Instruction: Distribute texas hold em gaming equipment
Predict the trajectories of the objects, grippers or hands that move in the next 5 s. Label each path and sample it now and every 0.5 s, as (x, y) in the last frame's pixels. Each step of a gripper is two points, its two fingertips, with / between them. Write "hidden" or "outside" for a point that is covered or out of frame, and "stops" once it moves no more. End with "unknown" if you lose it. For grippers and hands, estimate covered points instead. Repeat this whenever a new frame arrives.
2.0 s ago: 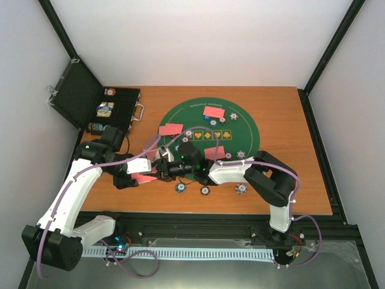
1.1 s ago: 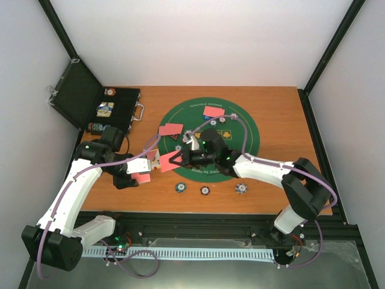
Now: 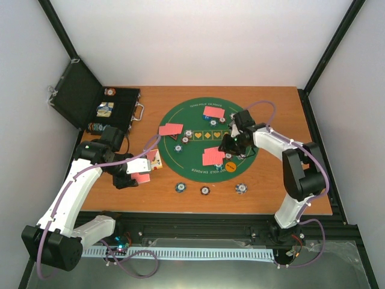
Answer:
red-backed playing card: (215, 153) (215, 153) (215, 153) (214, 156) (214, 159) (213, 163) hidden hidden (213, 163) stops
robot's right gripper: (219, 150)/(226, 152) (212, 137)/(218, 138) (211, 140)/(217, 140) (209, 145)/(215, 146) (209, 154)/(216, 154) (200, 147)/(211, 148) (159, 171)/(169, 174) (145, 173)/(154, 176) (135, 173)/(143, 177) (135, 174)/(141, 178) (145, 171)/(150, 175)

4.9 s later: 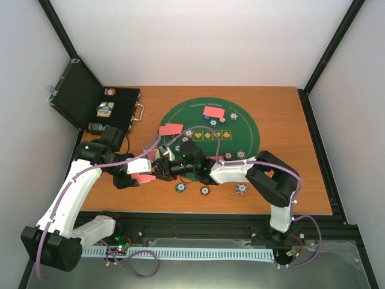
red-backed face card: (145, 175) (148, 174) (153, 169) (174, 156) hidden hidden hidden hidden hidden (199, 138) (199, 138)
robot's right gripper: (144, 172)/(149, 175) (149, 171)/(152, 173) (155, 169)/(155, 169) (184, 150)/(184, 150) (207, 128)/(207, 128) (197, 130)/(198, 130) (195, 132)/(195, 132) (196, 144)/(199, 137) (193, 136)/(205, 125) (179, 139)/(195, 139) (160, 166)/(173, 171)

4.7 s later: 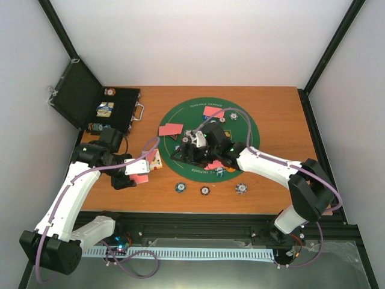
robot's right gripper: (171, 157)/(185, 161) (154, 167)/(165, 173) (141, 172)/(149, 177) (133, 174)/(140, 179) (140, 175)/(145, 179) (142, 174)/(149, 179) (135, 179)/(141, 182) (142, 175)/(146, 178) (147, 175)/(151, 176) (142, 174)/(149, 177) (139, 175)/(144, 177)

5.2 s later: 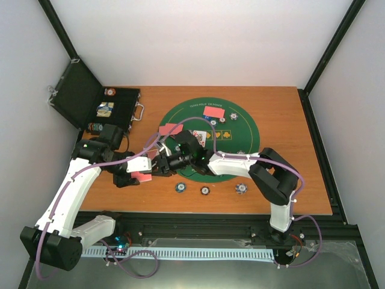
robot's left gripper: (137, 167)/(138, 183) (136, 167)/(137, 184) (136, 167)/(137, 184) (136, 167)/(137, 187) (138, 169)/(139, 186) (141, 169)/(142, 188) (145, 169)/(146, 188) (145, 167)/(146, 186) (145, 169)/(145, 186) stops
robot's right gripper: (144, 172)/(149, 173) (144, 172)/(150, 173) (138, 174)/(140, 175) (138, 176)/(139, 176) (139, 177)/(140, 177) (143, 181)/(144, 181) (148, 175)/(148, 176) (148, 175)/(148, 175) (147, 175)/(148, 176) (142, 174)/(147, 177) (144, 175)/(148, 178)

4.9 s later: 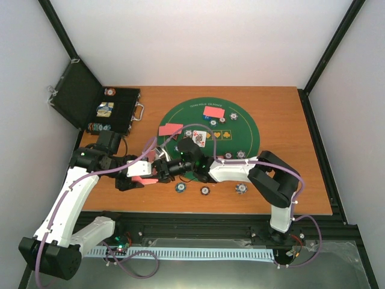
red-backed face card: (147, 176) (150, 175) (152, 173) (184, 143) hidden hidden hidden hidden (208, 138) stops
robot's right gripper: (142, 176)/(146, 179) (153, 172)/(155, 173) (157, 171)/(158, 171) (188, 142)/(189, 142) (218, 130)/(219, 130) (209, 127)/(209, 127) (204, 140)/(205, 138) (200, 146)/(210, 133) (194, 129)/(212, 129) (167, 159)/(180, 163) (151, 170)/(161, 173)

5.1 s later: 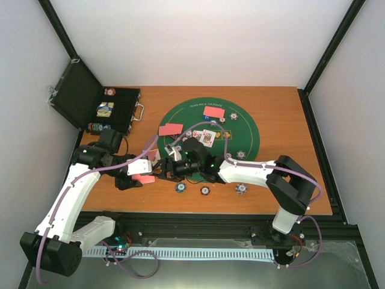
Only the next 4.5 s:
red-backed playing card: (144, 175) (144, 176) (150, 175) (155, 173) (163, 169) (192, 140) hidden hidden hidden (214, 140)
robot's right gripper: (148, 173)/(158, 177) (136, 175)/(144, 179) (143, 174)/(149, 178) (150, 173)/(153, 175) (161, 170)/(162, 171) (193, 140)/(193, 140) (218, 131)/(218, 130) (216, 133)/(217, 132) (211, 143)/(217, 137) (195, 134)/(213, 127)

